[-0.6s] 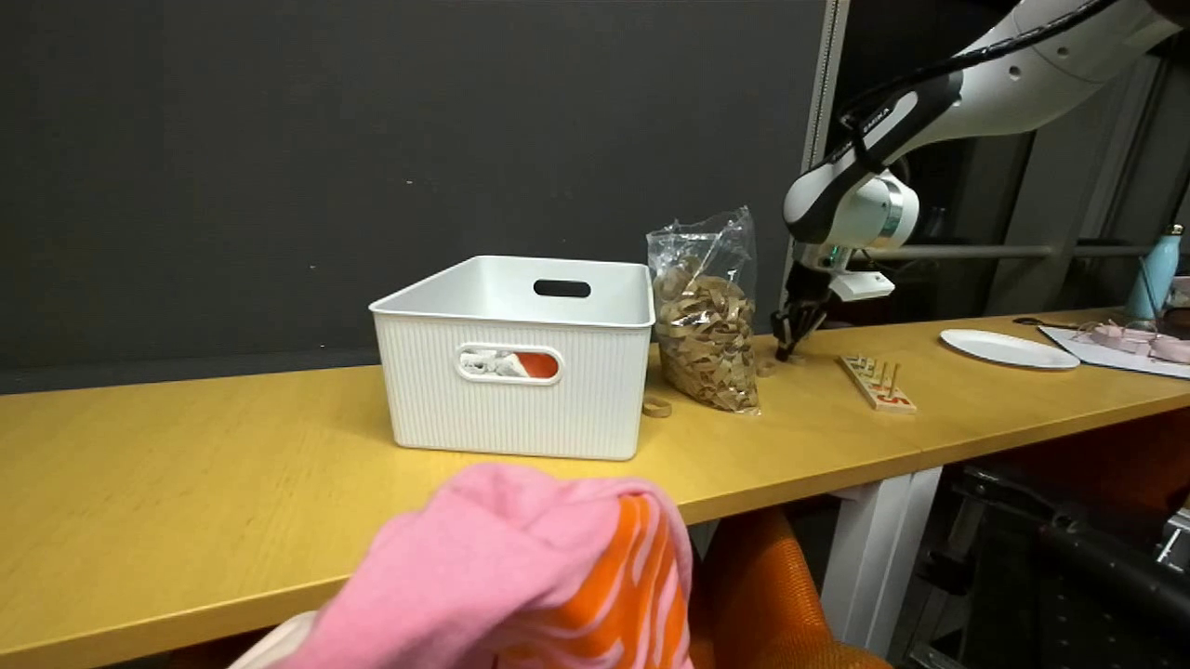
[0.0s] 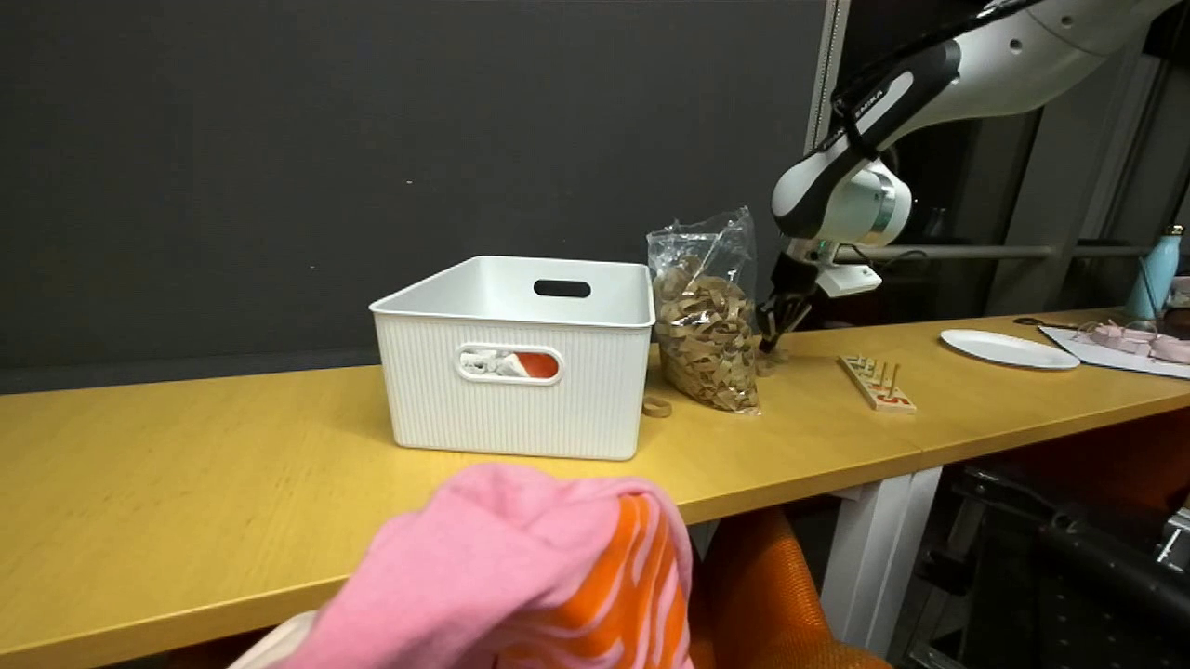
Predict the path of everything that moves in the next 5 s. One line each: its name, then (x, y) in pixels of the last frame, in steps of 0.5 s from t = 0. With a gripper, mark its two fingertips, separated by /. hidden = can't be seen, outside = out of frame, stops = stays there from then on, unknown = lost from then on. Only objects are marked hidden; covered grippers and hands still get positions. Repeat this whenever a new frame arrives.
brown rubber band: (768, 362) (768, 362) (768, 362) (764, 366) (772, 353) (798, 286) (768, 228) (739, 177) (730, 203) (718, 213) (705, 216)
gripper: (766, 351)/(766, 352) (757, 354)/(747, 358) (774, 363)/(750, 373) (771, 370)/(761, 374) (771, 361)/(770, 361) (800, 289)/(799, 289) (789, 199)/(788, 200) (742, 183)/(740, 183) (736, 212)/(735, 213) (726, 220)/(725, 221) (709, 222)/(708, 222)

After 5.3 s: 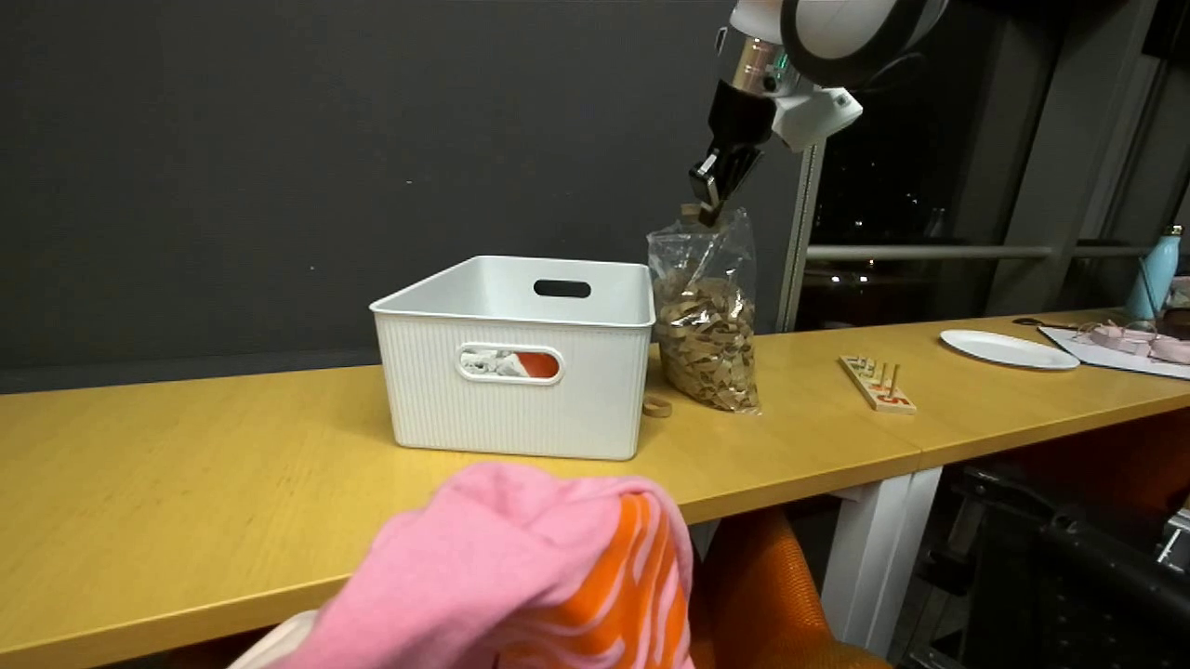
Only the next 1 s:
brown rubber band: (699, 216) (699, 267) (699, 284)
gripper: (707, 221)/(705, 222) (709, 213)/(702, 218) (724, 196)/(697, 213)

